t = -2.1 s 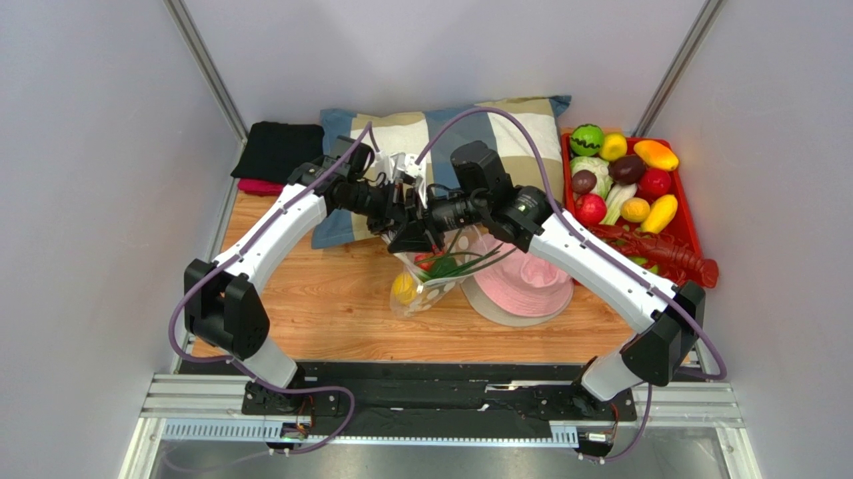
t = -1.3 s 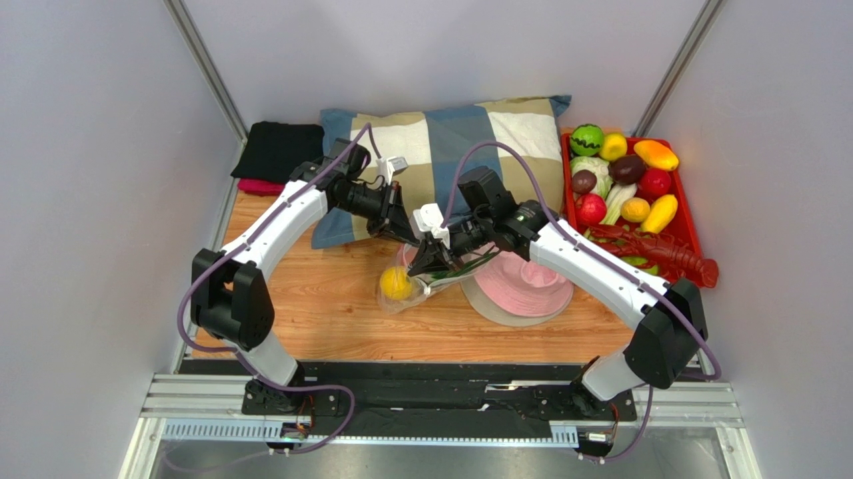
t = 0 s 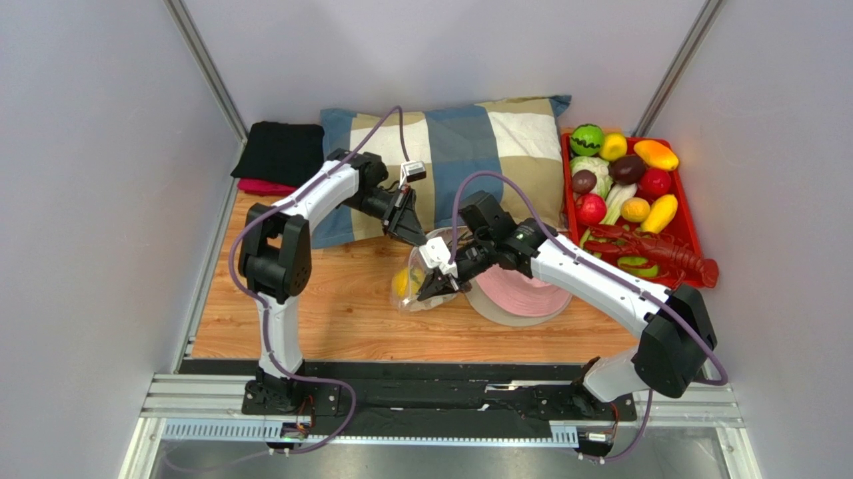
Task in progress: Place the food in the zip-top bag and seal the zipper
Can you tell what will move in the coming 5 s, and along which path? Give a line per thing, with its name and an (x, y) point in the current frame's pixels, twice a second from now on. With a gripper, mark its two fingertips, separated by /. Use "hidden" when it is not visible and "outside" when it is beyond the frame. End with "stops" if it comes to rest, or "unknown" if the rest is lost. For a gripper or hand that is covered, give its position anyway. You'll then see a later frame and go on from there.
clear zip-top bag: (426, 271) (428, 269) (416, 272) (379, 293) (392, 288) (450, 259) (433, 268) (433, 266) (432, 267) (436, 265) (444, 251)
yellow lemon: (408, 283) (412, 277) (405, 286) (384, 324) (390, 323) (444, 285) (443, 297) (435, 301) (415, 309) (420, 308) (442, 295)
red apple: hidden hidden hidden (346, 304) (361, 293) (433, 254) (404, 269) (405, 268) (409, 265) (420, 264) (439, 245)
green onion: (446, 275) hidden hidden (375, 288) (389, 288) (453, 256) (431, 271) (432, 272) (439, 269) (445, 270) (448, 261)
robot's left gripper: (430, 247)/(430, 247) (425, 252)/(425, 252) (420, 253)/(420, 253) (408, 267)/(408, 267) (422, 247)/(422, 247) (435, 245)/(435, 245) (433, 255)/(433, 255) (428, 243)/(428, 243) (427, 243)/(427, 243) (423, 242)/(423, 242) (418, 235)/(418, 235)
robot's right gripper: (418, 298)/(418, 297) (417, 284)/(417, 284) (422, 260)/(422, 260) (422, 260)/(422, 259) (413, 253)/(413, 253) (441, 247)/(441, 247) (450, 255)/(450, 255) (442, 251)/(465, 233) (466, 249)/(491, 230) (474, 247)/(474, 247) (461, 230)/(461, 230)

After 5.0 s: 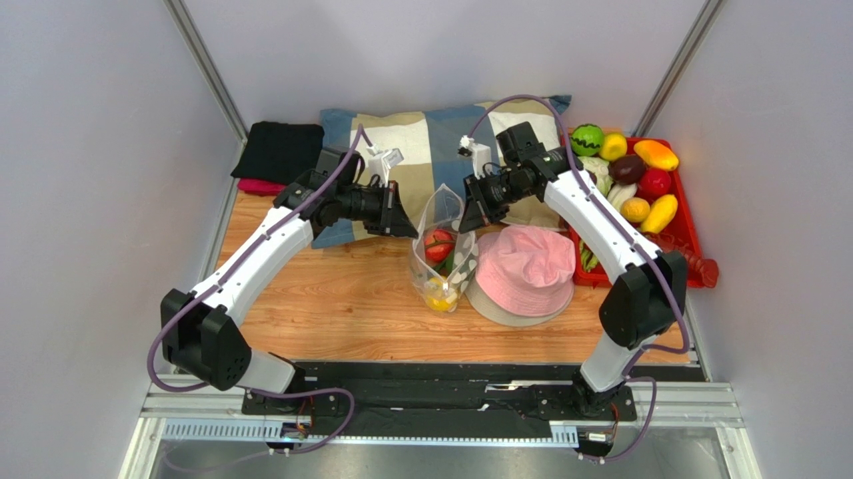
small green watermelon: (586, 140) hidden (586, 140) (586, 140) (586, 140) (586, 140) (586, 139) (584, 112) (484, 198) (444, 257) (428, 262)
robot's right gripper: (461, 230)/(461, 230) (502, 183)/(525, 177) (570, 152)/(607, 151) (568, 134)/(604, 128) (569, 136)/(603, 128) (570, 140)/(604, 131) (576, 140)/(603, 132) (568, 113)/(597, 102) (452, 207)/(470, 178) (435, 251)/(458, 222) (523, 158)/(559, 143)

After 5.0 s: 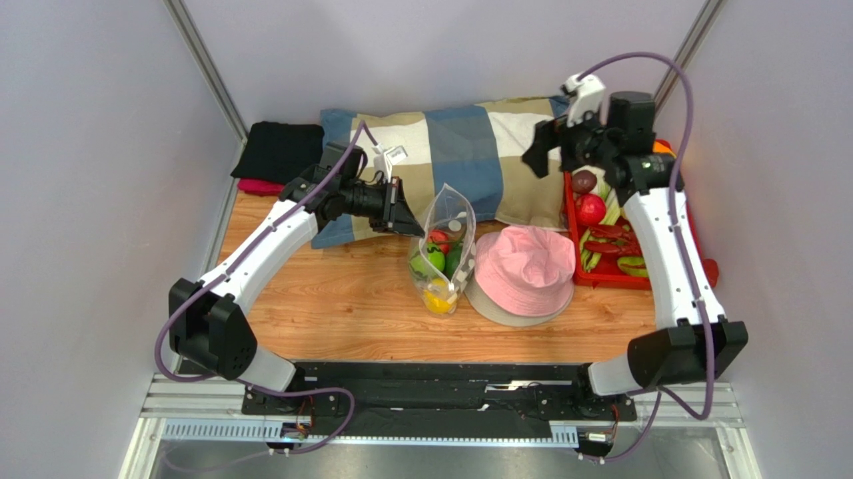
robot's right gripper: (523, 158)/(559, 143) (604, 150)/(642, 149) (618, 160)/(656, 161) (613, 163)/(649, 165) (611, 165)/(646, 167) (610, 163)/(646, 165) (613, 162)/(644, 164) (613, 141)/(640, 143) (556, 149)/(591, 140) (609, 174)/(646, 164) (611, 191)/(646, 178)

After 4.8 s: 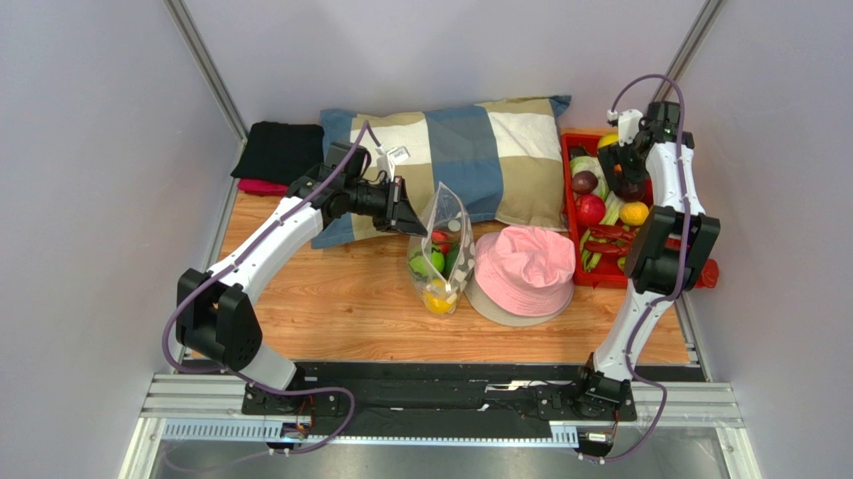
yellow lemon: (440, 297) (440, 297) (440, 297) (440, 297) (440, 297) (439, 301) (441, 309) (436, 311) stops
red apple: (439, 245) (439, 245) (439, 245) (439, 245) hidden (429, 251) (423, 259) (417, 265) stops
large dark maroon fruit: (629, 185) (629, 185) (599, 155) (512, 182) (444, 237) (441, 268) (446, 276) stops
robot's left gripper: (427, 233)/(427, 233) (427, 233)/(427, 233) (427, 234)/(427, 234) (427, 235)/(427, 235) (427, 235)/(427, 235) (424, 246)/(424, 246) (423, 252)/(423, 252) (427, 237)/(427, 237) stops
robot's right gripper: (612, 187)/(648, 174) (616, 190)/(647, 179) (615, 173)/(644, 164) (475, 194)/(495, 176) (436, 237)/(457, 223) (444, 260)/(466, 231) (475, 311)/(493, 279) (539, 205)/(571, 196) (567, 183)/(603, 182) (570, 179)/(606, 179) (573, 181)/(598, 183)

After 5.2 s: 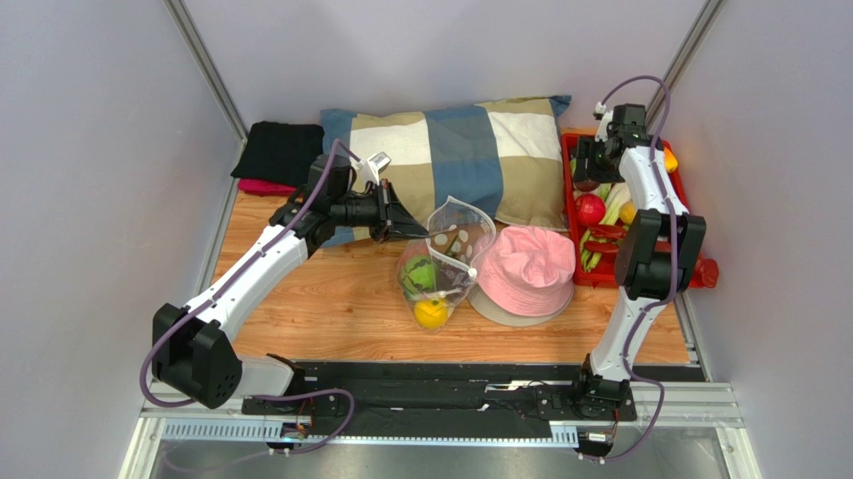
clear zip-top bag: (443, 262) (443, 262) (441, 262) (431, 270) (428, 271) (428, 270) (432, 282) (438, 292) stops
yellow lemon: (431, 313) (431, 313) (428, 310) (423, 312) (422, 313) (424, 313) (463, 315) (465, 332) (463, 326) (461, 332) (454, 336)
red apple: (414, 267) (414, 267) (416, 266) (423, 258) (424, 257) (425, 257) hidden (425, 294) hidden hidden hidden
small green watermelon: (418, 274) (418, 274) (420, 273) (414, 277) (412, 278) (413, 277) (426, 298) (431, 317) (428, 314) stops
large dark maroon fruit: (446, 273) (446, 273) (446, 273) (441, 278) (439, 279) (440, 277) (441, 270) (447, 287) (451, 288) (453, 291) (448, 295)
small dark purple fruit: (584, 181) (516, 159) (459, 231) (443, 250) (441, 251) (441, 251) (420, 263) (427, 277) (425, 277) (426, 277) hidden
robot's left gripper: (429, 234)/(429, 234) (430, 234)/(430, 234) (431, 232)/(431, 232) (414, 255)/(414, 255) (410, 265)/(410, 265) (412, 258)/(412, 258) (387, 276)/(400, 269) (396, 243)/(401, 290) (454, 271)/(444, 317) (477, 269)/(466, 306) (463, 290)/(463, 290)
robot's right gripper: (578, 179)/(602, 180) (511, 162)/(532, 154) (442, 244)/(459, 228) (454, 245)/(479, 219) (464, 341)/(476, 303) (436, 308)/(445, 295) (456, 281)/(457, 279) (460, 294)/(460, 291) (469, 298)/(469, 296) stops

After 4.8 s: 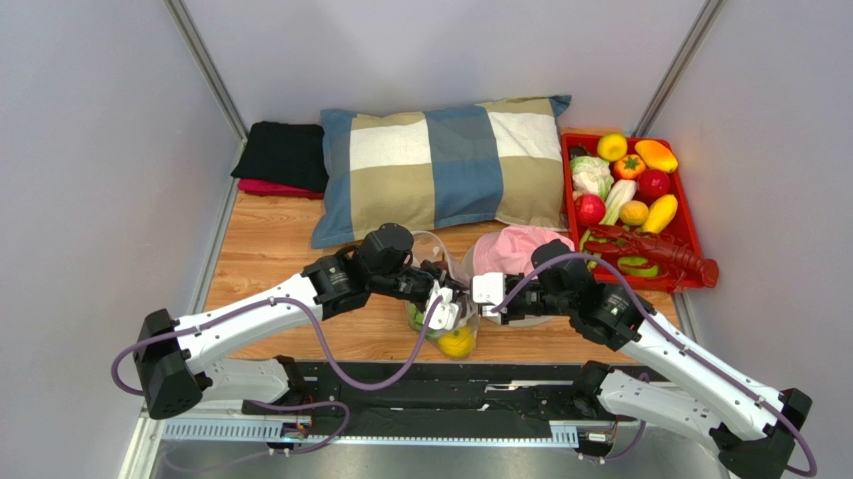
yellow lemon: (456, 341) (451, 326) (449, 327) (449, 326) (450, 324) (452, 330) (454, 333) (457, 330) (461, 325) stops
large dark maroon fruit: (453, 297) (439, 290) (433, 293) (432, 293) (432, 290) (433, 295) (434, 298) (436, 297) (438, 293) stops
robot's left gripper: (467, 289)/(467, 290) (444, 276)/(444, 276) (438, 278)/(438, 278) (437, 277)/(437, 277) (434, 273)/(434, 273) (434, 279)/(434, 279) (435, 282)/(435, 282) (435, 283)/(435, 283) (441, 259)/(444, 279) (455, 264)/(456, 282) (457, 272)/(457, 272)
robot's right gripper: (473, 299)/(473, 297) (469, 304)/(473, 276) (459, 286)/(468, 265) (450, 285)/(454, 275) (452, 294)/(460, 269) (447, 292)/(455, 271) (445, 287)/(448, 275) (446, 282)/(447, 280) (448, 280)/(448, 280) stops

